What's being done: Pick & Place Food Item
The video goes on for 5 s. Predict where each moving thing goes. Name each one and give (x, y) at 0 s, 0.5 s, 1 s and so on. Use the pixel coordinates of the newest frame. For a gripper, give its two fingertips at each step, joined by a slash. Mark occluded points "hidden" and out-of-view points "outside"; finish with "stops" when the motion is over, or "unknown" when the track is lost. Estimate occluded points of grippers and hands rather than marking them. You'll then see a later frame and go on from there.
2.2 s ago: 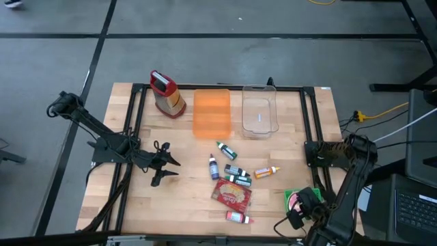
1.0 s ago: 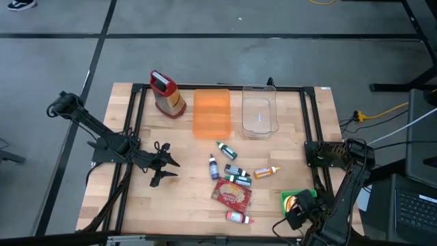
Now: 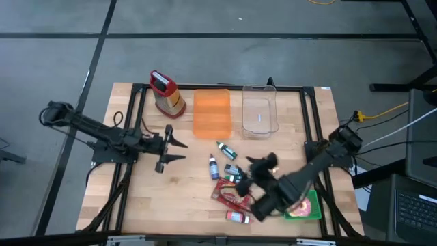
red food box: (231, 195) (231, 195) (231, 195) (231, 195) (231, 195) (233, 195) (234, 194) (230, 182) (217, 148) (213, 131) (212, 119)
robot's left gripper: (188, 148)/(186, 157) (188, 158)/(185, 167) (201, 175)/(198, 183) (209, 191)/(205, 197) (215, 195)/(210, 201) (220, 187)/(216, 193) (218, 190)/(218, 190) (214, 180)/(214, 180) (201, 147)/(201, 147) (195, 117)/(195, 117) (194, 108)/(194, 108)
robot's right gripper: (236, 166)/(245, 158) (219, 171)/(227, 161) (220, 159)/(229, 150) (224, 156)/(233, 147) (224, 157)/(233, 148) (223, 157)/(232, 148) (223, 157)/(232, 148) (219, 159)/(229, 149) (224, 164)/(234, 153) stops

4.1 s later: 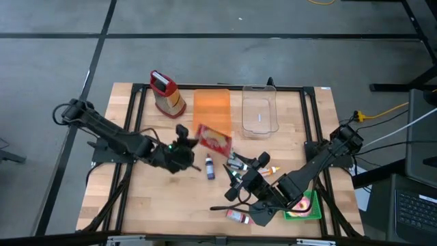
red food box: (214, 140) (213, 129) (212, 117) (212, 109) (212, 113) stops
robot's left gripper: (199, 140)/(199, 140) (194, 113)/(194, 113) (195, 108)/(195, 108) (203, 111)/(203, 112) (213, 113)/(215, 122) (212, 147)/(209, 156) (204, 163)/(199, 170) (208, 155)/(204, 164) (210, 156)/(207, 166) (206, 162)/(201, 169) (213, 166)/(207, 170)
robot's right gripper: (224, 163)/(234, 153) (223, 164)/(233, 154) (223, 164)/(233, 154) (223, 165)/(233, 154) (222, 166)/(232, 155) (219, 174)/(227, 162) (214, 172)/(222, 160) (211, 172)/(218, 160) (206, 171)/(212, 159) (204, 165)/(211, 154) (203, 166)/(210, 154)

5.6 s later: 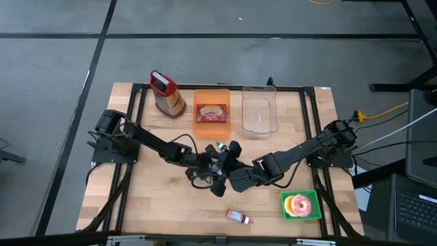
blue squeeze bottle: (214, 166) (218, 156) (216, 154) (227, 133) (236, 128) (246, 122) (255, 117) (256, 121) (257, 126) stops
robot's left gripper: (214, 164)/(212, 166) (215, 161)/(213, 163) (221, 153)/(220, 156) (231, 132)/(231, 135) (252, 119)/(251, 123) (263, 110)/(262, 113) (259, 105)/(258, 114) (257, 94)/(255, 104) (219, 95)/(216, 106) (182, 131)/(181, 140) (175, 140)/(174, 149)
robot's right gripper: (203, 167)/(209, 155) (203, 168)/(209, 154) (225, 167)/(236, 155) (224, 164)/(235, 153) (220, 166)/(231, 154) (219, 169)/(228, 157) (218, 170)/(227, 157) (218, 169)/(228, 157) (217, 168)/(226, 156) (213, 165)/(222, 152) (209, 165)/(216, 154)

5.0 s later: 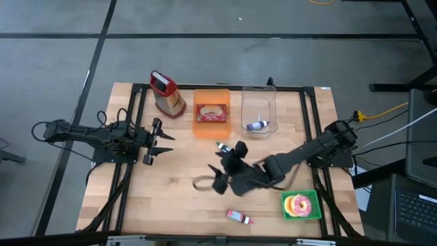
dark green squeeze bottle: (227, 151) hidden hidden hidden hidden (215, 148) (231, 132) (250, 111) hidden (263, 115) (262, 114)
robot's right gripper: (209, 165)/(216, 154) (218, 158)/(227, 151) (223, 157)/(230, 150) (223, 156)/(231, 150) (225, 156)/(229, 153) (216, 156)/(219, 154) (224, 135)/(227, 132) (250, 115)/(254, 113) (259, 115)/(267, 113) (247, 119)/(258, 116) (221, 155)/(228, 147)

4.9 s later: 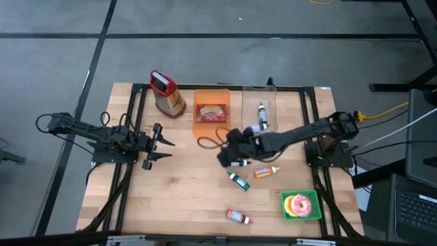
robot's right gripper: (221, 148)/(229, 141) (228, 169)/(235, 161) (230, 168)/(236, 160) (231, 167)/(238, 160) (233, 165)/(237, 160) (233, 170)/(239, 164) (234, 169)/(237, 165) (220, 161)/(223, 157) (225, 134)/(229, 129) (246, 108)/(250, 105) (250, 104)/(257, 100)

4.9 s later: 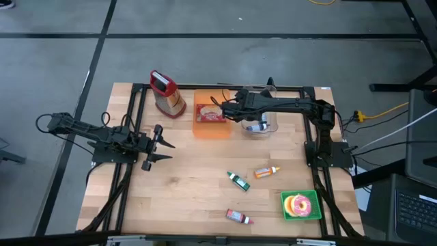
green squeeze bottle: (239, 180) (239, 180) (239, 180) hidden hidden hidden hidden hidden (245, 131) (253, 111) hidden
robot's right gripper: (250, 103)/(256, 100) (247, 106)/(257, 101) (223, 142)/(232, 134) (222, 177)/(230, 170) (228, 177)/(235, 170) (232, 179)/(239, 172) (231, 178)/(235, 175) (225, 166)/(230, 163) (239, 127)/(245, 124) (258, 106)/(264, 104) (252, 105)/(263, 102)

